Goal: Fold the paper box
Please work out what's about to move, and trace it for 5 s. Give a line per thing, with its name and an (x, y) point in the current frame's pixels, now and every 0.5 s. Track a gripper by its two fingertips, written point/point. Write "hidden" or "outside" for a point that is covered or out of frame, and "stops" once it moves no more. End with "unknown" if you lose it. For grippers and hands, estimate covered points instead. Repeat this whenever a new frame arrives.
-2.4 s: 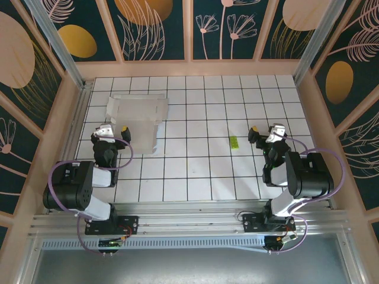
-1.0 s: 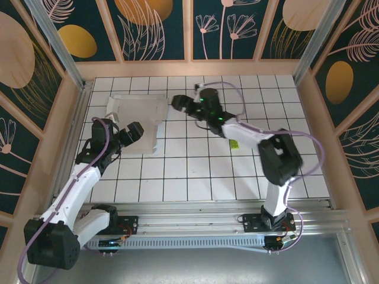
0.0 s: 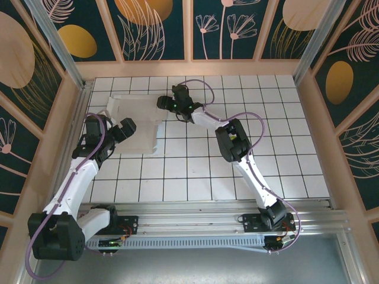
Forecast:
white and blue paper box: (137, 122) (153, 124) (169, 126) (183, 129) (184, 133) (186, 137) (189, 135) (192, 134) (188, 131) (186, 131) (182, 128)
robot's left gripper: (114, 134)/(131, 124) (113, 133)/(130, 122) (109, 124)/(127, 114) (143, 93)/(157, 107) (166, 100)/(169, 116) (165, 110)/(167, 115) (165, 111)/(165, 111) (170, 108)/(170, 108) (172, 107)/(172, 107) (173, 107)/(173, 107) (171, 102)/(172, 106)
robot's right gripper: (160, 102)/(171, 105) (159, 104)/(165, 105) (172, 106)/(172, 106) (207, 108)/(207, 108) (207, 109)/(207, 109) (208, 109)/(208, 109) (208, 108)/(208, 108) (217, 101)/(224, 105) (207, 101)/(209, 112) (195, 100)/(196, 108) (193, 101)/(193, 101)

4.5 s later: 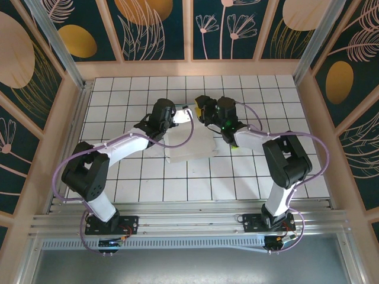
robot's left gripper: (173, 107)/(173, 107) (171, 103)/(172, 105) (143, 89)/(153, 87) (152, 107)/(158, 102) (160, 112)/(165, 107) (164, 111)/(167, 108) (146, 114)/(153, 110) (142, 113)/(152, 114) (149, 123)/(156, 123) (161, 123)/(168, 120) (160, 118)/(168, 115)

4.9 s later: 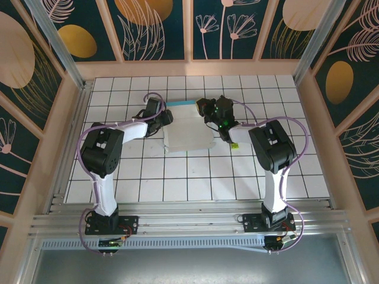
white and blue paper box: (186, 125) (186, 125) (187, 125) (187, 125) (188, 124) (189, 125) (190, 126) (190, 127) (190, 128) (192, 130) (193, 133)
robot's left gripper: (160, 119)/(168, 116) (164, 116)/(169, 115) (158, 120)/(164, 118) (161, 118)/(168, 116) (167, 116)/(171, 115) (173, 116)/(176, 115) (171, 122)/(177, 121) (145, 104)/(157, 104) (159, 112)/(162, 112) (164, 120)/(164, 120) (173, 123)/(177, 122)

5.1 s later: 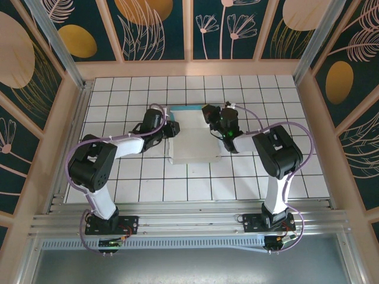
white and blue paper box: (193, 134) (193, 137) (194, 138) (193, 137) (193, 136) (193, 134) (193, 133) (193, 133) (194, 132) (199, 128) (204, 124)
robot's left gripper: (175, 126)/(178, 126) (169, 128)/(175, 129) (152, 117)/(161, 119) (166, 123)/(171, 127) (168, 123)/(171, 126) (171, 119)/(171, 119) (173, 117)/(173, 117) (173, 117)/(174, 118) (167, 122)/(173, 124) (153, 112)/(164, 110) (160, 116)/(173, 111)

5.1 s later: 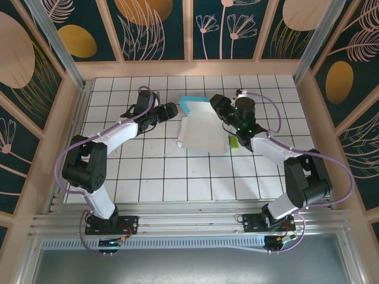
white and blue paper box: (204, 124) (191, 129) (178, 135) (179, 134) (179, 134) (180, 135) (180, 135) (180, 135) (181, 136) (182, 137) (184, 138)
robot's left gripper: (162, 115)/(175, 110) (153, 110)/(167, 104) (135, 111)/(152, 105) (140, 109)/(156, 103) (149, 109)/(162, 105) (151, 111)/(162, 107) (150, 111)/(162, 108) (151, 112)/(162, 109) (152, 113)/(163, 109) (152, 113)/(163, 109) (152, 117)/(163, 113)
robot's right gripper: (211, 98)/(214, 102) (203, 108)/(204, 110) (189, 112)/(193, 117) (199, 103)/(206, 108) (200, 107)/(208, 110) (197, 110)/(205, 114) (197, 110)/(203, 114) (198, 108)/(208, 114) (197, 100)/(205, 105) (196, 108)/(201, 111) (196, 108)/(199, 110)

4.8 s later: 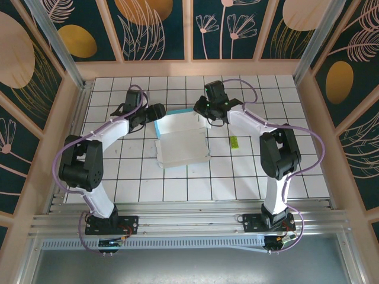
white and blue paper box: (182, 137) (186, 140) (187, 142) stops
robot's left gripper: (152, 115)/(163, 111) (153, 120)/(163, 115) (146, 129)/(156, 121) (154, 132)/(160, 125) (157, 127)/(160, 121) (158, 126)/(163, 121) (161, 127)/(166, 122) stops
robot's right gripper: (197, 109)/(199, 110) (197, 108)/(200, 110) (198, 111)/(202, 113) (199, 113)/(202, 115) (197, 115)/(201, 116) (202, 114)/(209, 116) (215, 140)/(221, 142) (211, 133)/(217, 135) (210, 130)/(217, 134) (209, 130)/(212, 131) (204, 130)/(206, 131)

